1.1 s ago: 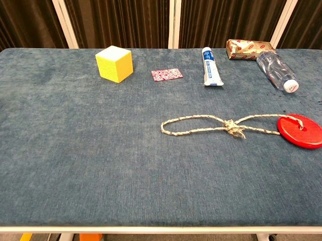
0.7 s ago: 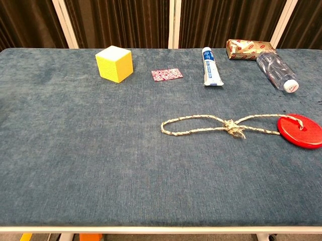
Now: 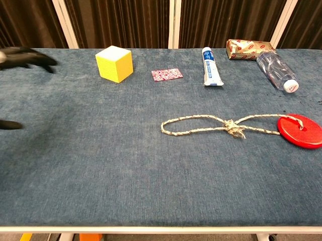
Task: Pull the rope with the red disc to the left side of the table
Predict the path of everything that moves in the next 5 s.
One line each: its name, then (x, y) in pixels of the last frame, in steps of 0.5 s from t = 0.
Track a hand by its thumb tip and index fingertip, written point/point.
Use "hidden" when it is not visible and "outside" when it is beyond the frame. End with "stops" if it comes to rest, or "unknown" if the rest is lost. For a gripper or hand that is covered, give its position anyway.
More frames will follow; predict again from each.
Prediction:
red disc: (301, 131) (301, 131) (301, 131) (301, 131) (299, 131) (267, 130) (164, 124) (60, 115) (25, 111) stops
knotted beige rope: (230, 126) (230, 126) (230, 126) (230, 126) (226, 127) (191, 127) (92, 106) (18, 96) (8, 107) (9, 115) (5, 113)
five-fingered robot hand: (23, 126)/(58, 63) (104, 131)/(147, 84) (125, 145)/(169, 106) (140, 153)/(185, 116) (141, 151)/(183, 118) (121, 132)/(138, 115) outside outside outside (0, 113)/(21, 86) outside

